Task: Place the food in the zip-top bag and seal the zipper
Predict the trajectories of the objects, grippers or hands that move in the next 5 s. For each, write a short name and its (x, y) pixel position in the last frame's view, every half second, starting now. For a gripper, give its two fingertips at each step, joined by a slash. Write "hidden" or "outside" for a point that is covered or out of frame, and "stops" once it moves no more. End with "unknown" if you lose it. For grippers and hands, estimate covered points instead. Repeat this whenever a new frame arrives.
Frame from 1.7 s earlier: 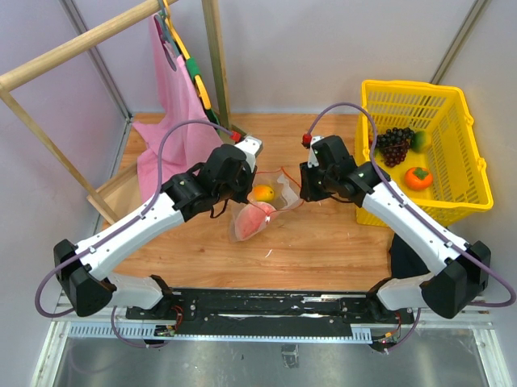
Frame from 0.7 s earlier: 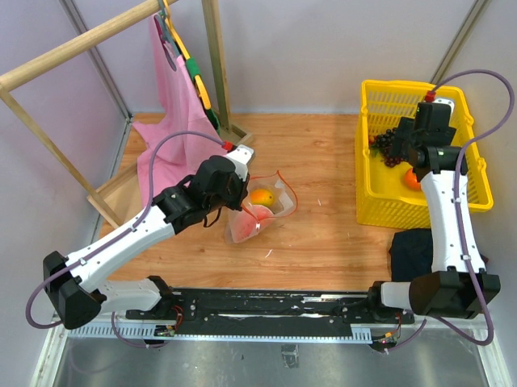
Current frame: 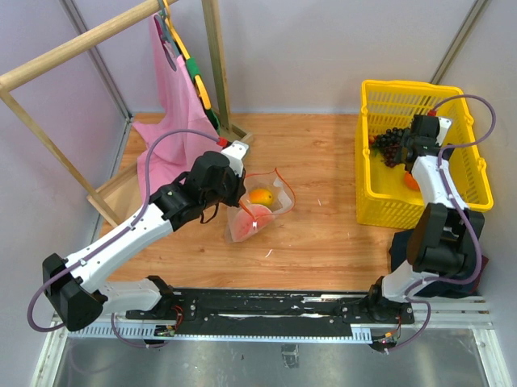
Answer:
orange persimmon: (418, 178) (418, 178) (414, 179) (409, 186) (389, 199) (378, 194) (376, 189) (378, 187) stops
robot's right gripper: (409, 161)/(435, 171) (407, 170)/(433, 180) (407, 170)/(432, 177) (406, 172)/(428, 177) (415, 163)/(425, 167) (391, 167)/(417, 175) (371, 182)/(396, 192) (363, 186)/(385, 196) (361, 188)/(382, 198) (363, 185)/(384, 194) (364, 185)/(388, 194)

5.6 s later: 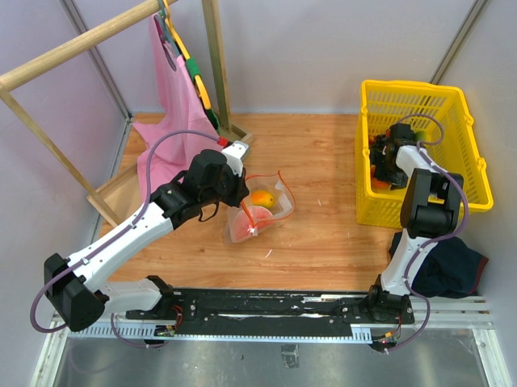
orange persimmon: (380, 180) (382, 179) (384, 169) (387, 149) (370, 143) (305, 165) (277, 177) (259, 188) (252, 205) (246, 223) (251, 222)
robot's right gripper: (364, 183)/(390, 188) (368, 183)/(393, 188) (371, 175)/(395, 179) (378, 152)/(406, 156) (355, 144)/(385, 142) (289, 179)/(310, 163) (260, 209)/(274, 190) (261, 211)/(272, 196) (259, 219)/(270, 204) (273, 206)/(290, 192) (284, 194)/(284, 194)

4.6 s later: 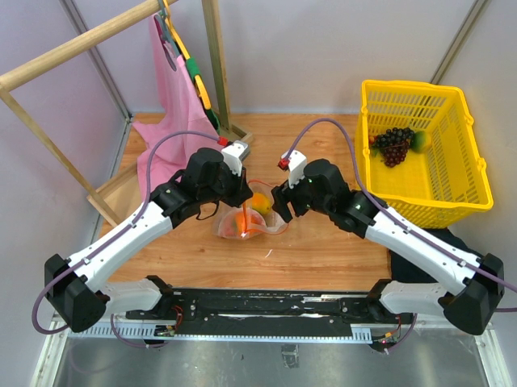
clear zip-top bag: (252, 212) (260, 205) (268, 198) (266, 198) (262, 200) (259, 201) stops
orange persimmon: (246, 223) (251, 222) (257, 221) (254, 221) (249, 218) (244, 215) stops
yellow-orange mango: (258, 204) (265, 196) (272, 188) (268, 189) (269, 192) (269, 194) stops
watermelon slice: (242, 223) (256, 216) (269, 210) (266, 210) (262, 211) (258, 211) stops
robot's left gripper: (253, 193)/(253, 193) (252, 193)/(252, 193) (252, 191)/(252, 191) (249, 185)/(249, 185) (247, 176)/(247, 176) (246, 184)/(246, 184) stops
robot's right gripper: (273, 206)/(290, 192) (284, 193)/(284, 193) (287, 171)/(288, 171) (295, 170)/(295, 170) (293, 177)/(297, 176) (315, 152)/(332, 145) (370, 129)/(392, 130) (399, 134)/(419, 140) (386, 153)/(402, 159) (384, 159)/(397, 164) (389, 161)/(393, 163)

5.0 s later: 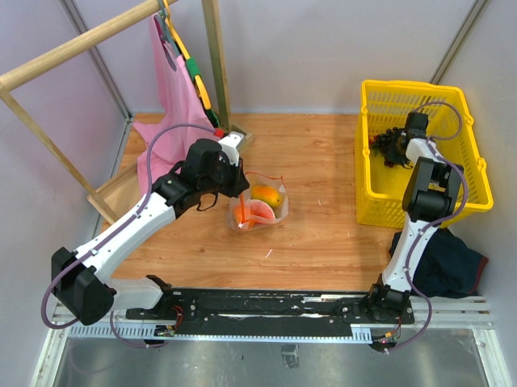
orange persimmon: (244, 215) (244, 215) (242, 215) (241, 214) (241, 214) (241, 214) (241, 214) (239, 214) (238, 216) (238, 219) (235, 221)
dark red grape bunch: (393, 153) (398, 155) (403, 148) (402, 131) (370, 125) (312, 151) (271, 184) (264, 191) (262, 190) stops
black grape bunch: (393, 137) (395, 150) (397, 158) (397, 160) (397, 160) hidden (397, 160) stops
robot's right gripper: (389, 161)/(392, 162) (400, 158)/(404, 160) (411, 150)/(416, 151) (412, 133)/(417, 135) (379, 120)/(384, 120) (310, 149)/(314, 146) (270, 183)/(272, 179) (271, 190)/(273, 187) (267, 189)/(270, 186) (261, 184)/(265, 181) (258, 189)/(272, 178)

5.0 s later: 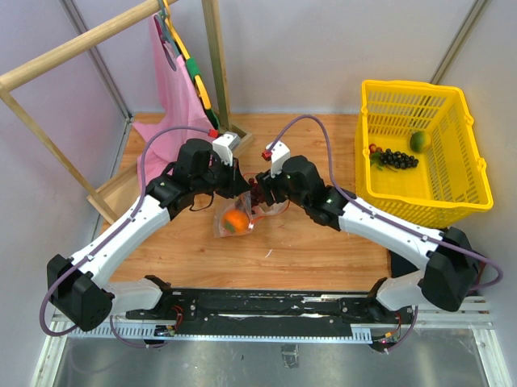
clear zip-top bag: (250, 206) (250, 206) (250, 206) (256, 204) (264, 202) (266, 201) (267, 201) (265, 200) stops
orange persimmon: (235, 221) (232, 221) (232, 221) (241, 224) (252, 228) stops
yellow-orange mango: hidden (244, 198) (244, 198) (255, 197) (269, 196) stops
watermelon slice: (251, 213) (248, 216) (247, 216) (256, 216) (267, 216) stops
robot's right gripper: (259, 188)/(274, 177) (278, 194)/(295, 186) (282, 211)/(285, 210) (280, 180)/(280, 179) (298, 185)/(299, 184) (307, 170)/(319, 165) (374, 135)/(399, 134) (393, 141)/(420, 142) (382, 153)/(407, 150) (374, 162)/(395, 159) (382, 161)/(384, 161)

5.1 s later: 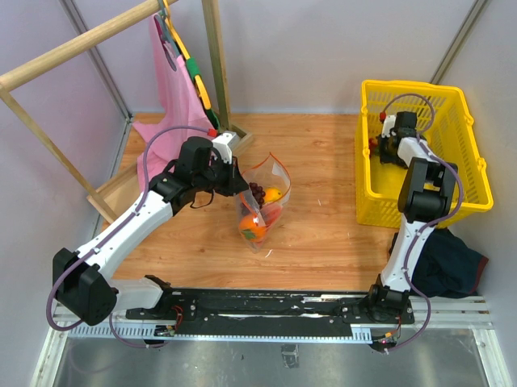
black grape bunch: (397, 160) (399, 160) (399, 160) (387, 173) (387, 176) (390, 174) stops
red berry cluster with leaves: (378, 148) (382, 149) (393, 148) (389, 159) (391, 165) (395, 164) (397, 163) (399, 164) (402, 155) (406, 137) (364, 124)
robot's right gripper: (382, 161)/(383, 161) (390, 147)/(391, 147) (398, 141)/(398, 141) (399, 147)/(399, 147) (385, 171)/(393, 172) (392, 157)/(411, 161) (387, 161)/(405, 163) (396, 162)/(403, 163) (408, 144)/(415, 145) (408, 127)/(416, 128) (356, 117)/(364, 115)

